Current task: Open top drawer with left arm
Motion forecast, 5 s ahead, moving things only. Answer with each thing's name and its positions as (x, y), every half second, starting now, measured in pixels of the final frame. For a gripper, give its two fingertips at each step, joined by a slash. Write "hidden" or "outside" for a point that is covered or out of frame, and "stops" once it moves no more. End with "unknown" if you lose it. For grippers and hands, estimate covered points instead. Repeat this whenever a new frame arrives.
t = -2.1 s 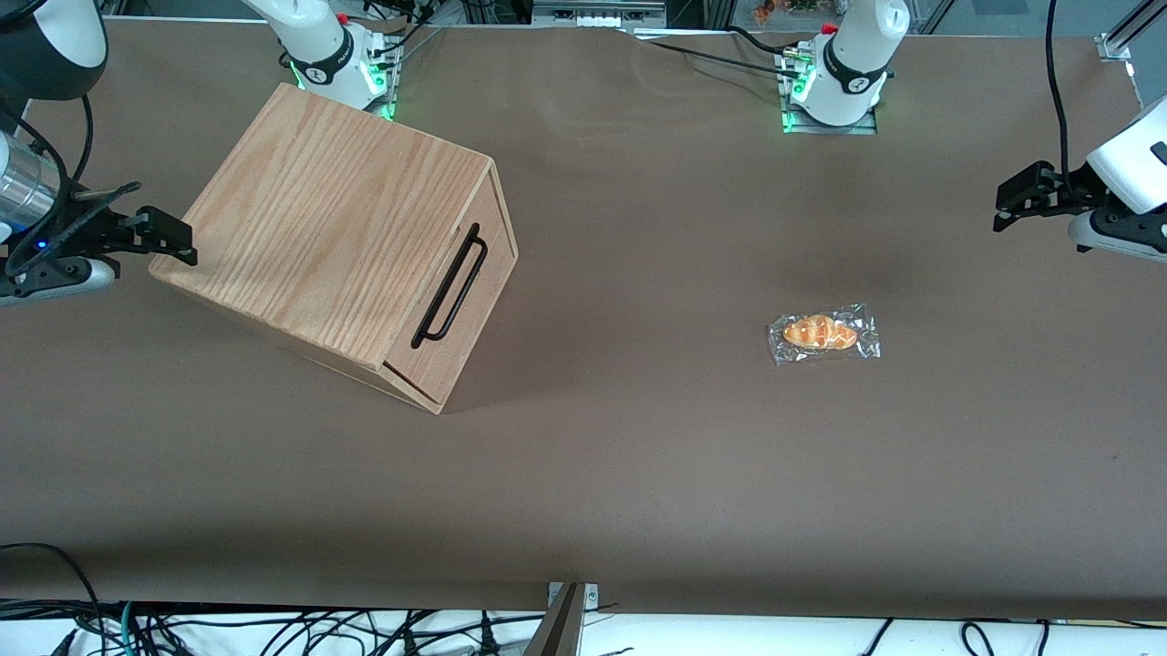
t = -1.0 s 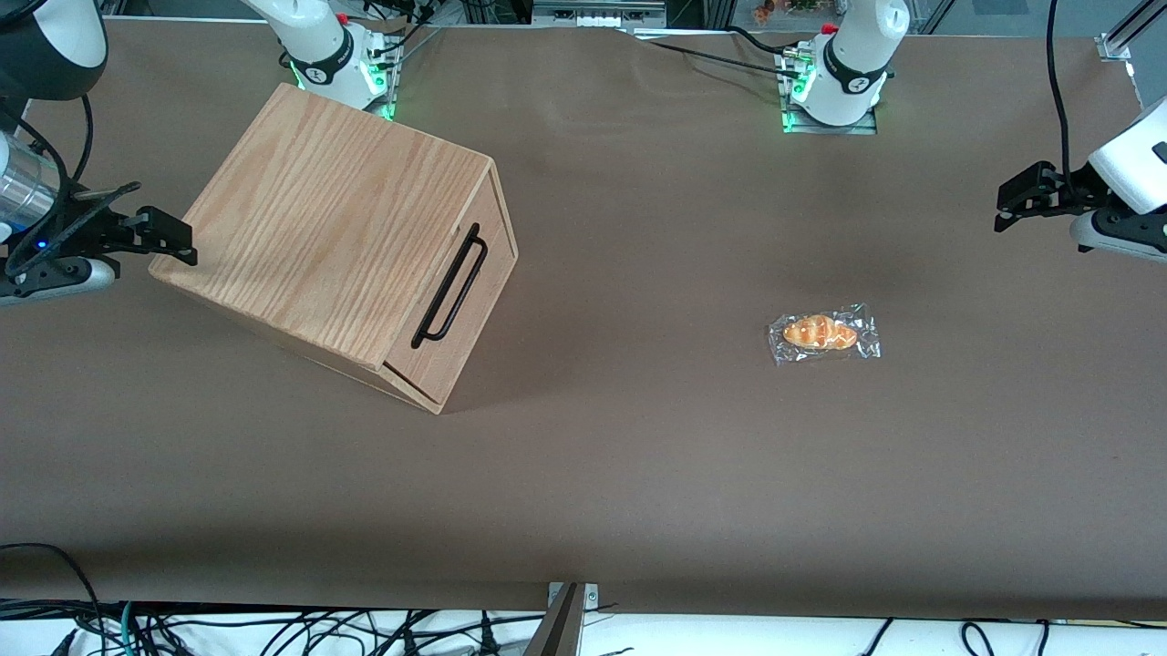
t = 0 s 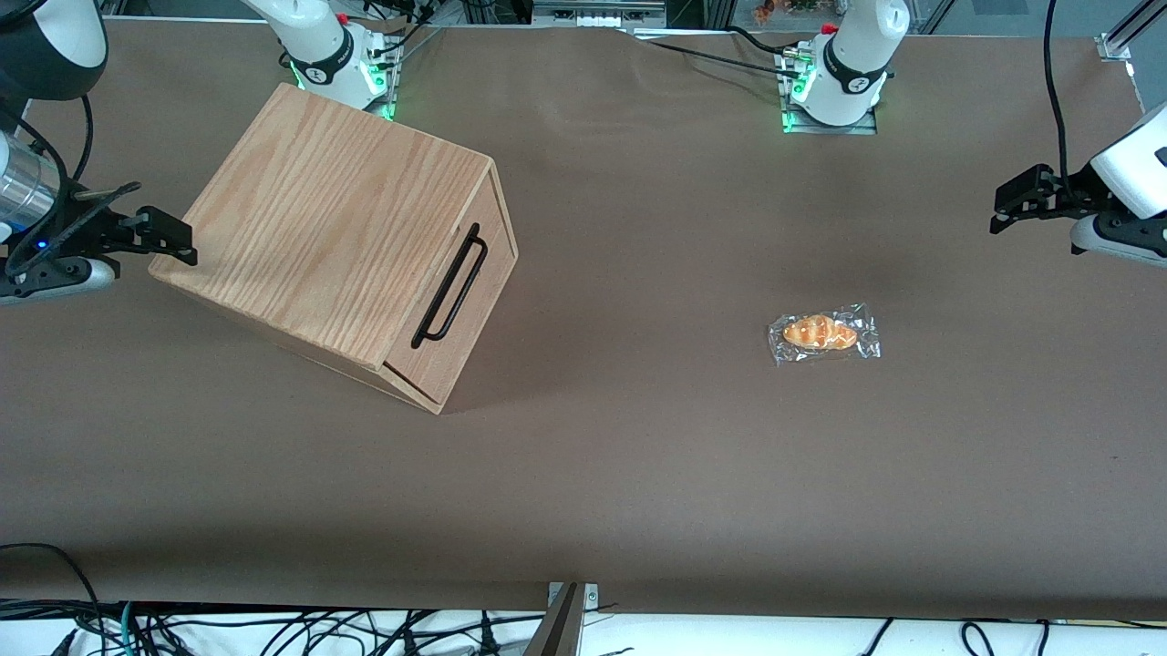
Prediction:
wooden drawer with black handle: (359, 253) (359, 253) (359, 253) (359, 253) (359, 253) (359, 253) (360, 253) (361, 253) (382, 262) (409, 274) (441, 287)
gripper: (996, 227)/(1073, 244) (941, 242)/(1002, 263) (778, 239)/(824, 267) (602, 248)/(654, 271) (509, 268)/(563, 283) (462, 266)/(516, 278) (463, 268)/(515, 279) (465, 272)/(517, 281) (477, 287)/(529, 295) (504, 314)/(555, 318) (532, 338)/(583, 337)

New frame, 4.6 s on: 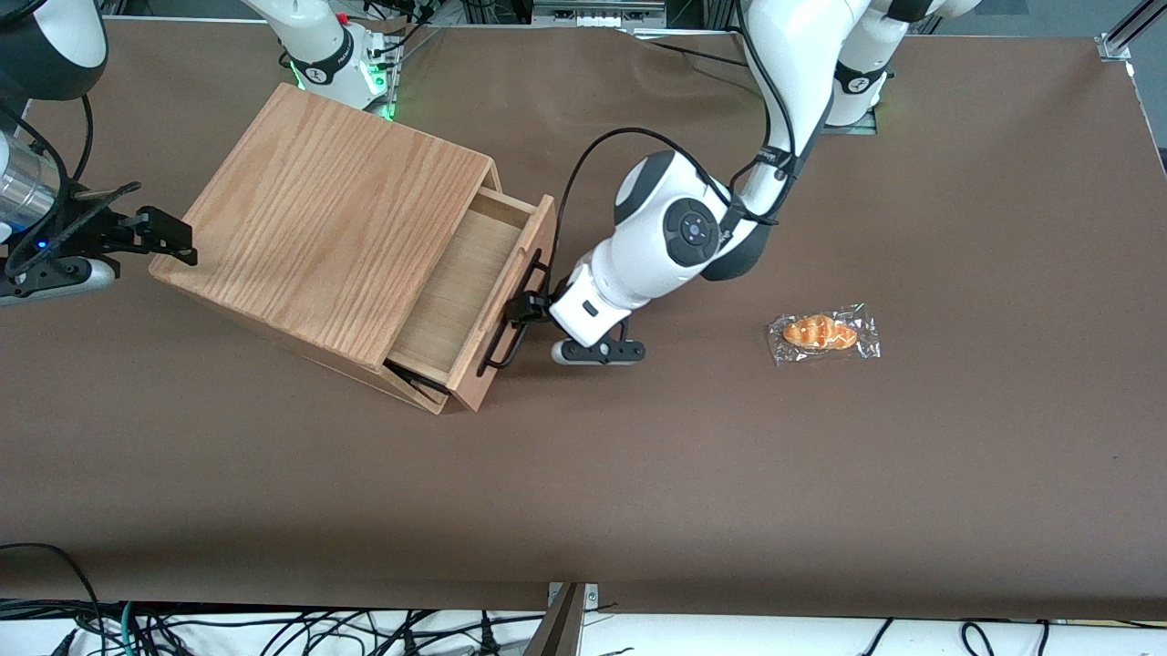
wooden drawer with black handle: (421, 279) (448, 289) (463, 296) (476, 301) stops
gripper: (512, 322)/(564, 324) (537, 340)/(587, 339) (556, 353)/(606, 349) (563, 355)/(613, 351) (572, 361)/(622, 355) (591, 369)/(640, 360) (644, 381)/(691, 367) (793, 376)/(843, 356) (877, 378)/(932, 363) (959, 331)/(1027, 334) (981, 259)/(1053, 270)

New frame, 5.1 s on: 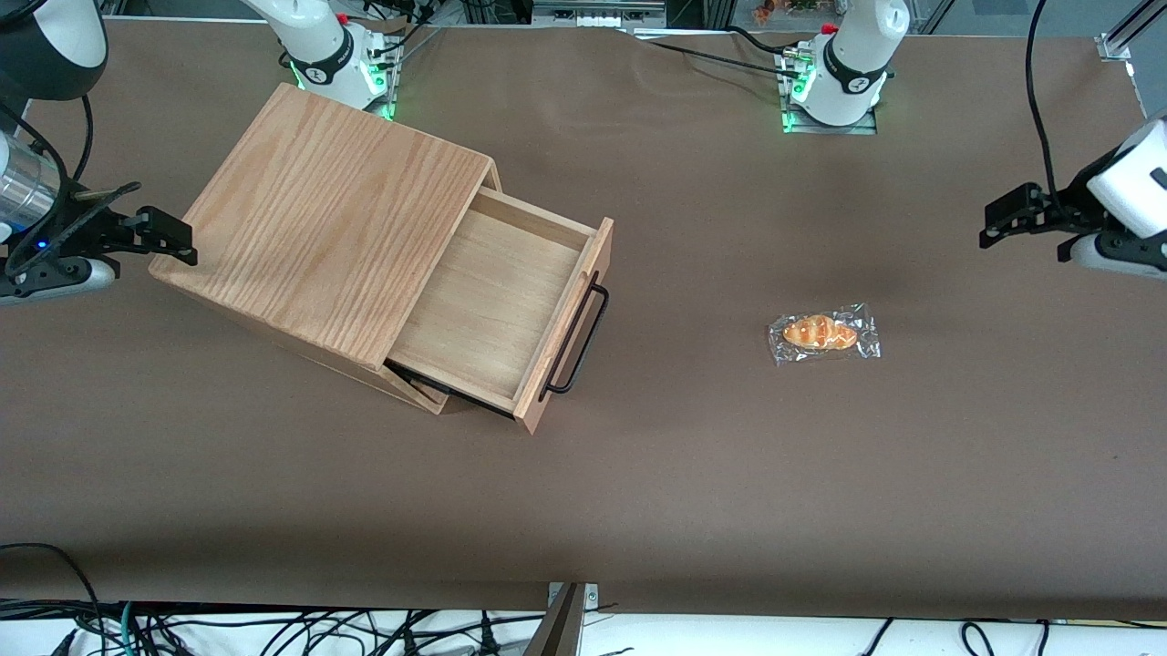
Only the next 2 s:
gripper: (985, 242)/(1058, 253) (990, 221)/(1068, 233) (989, 217)/(1066, 229) (982, 236)/(1058, 245) (977, 241)/(1052, 245)

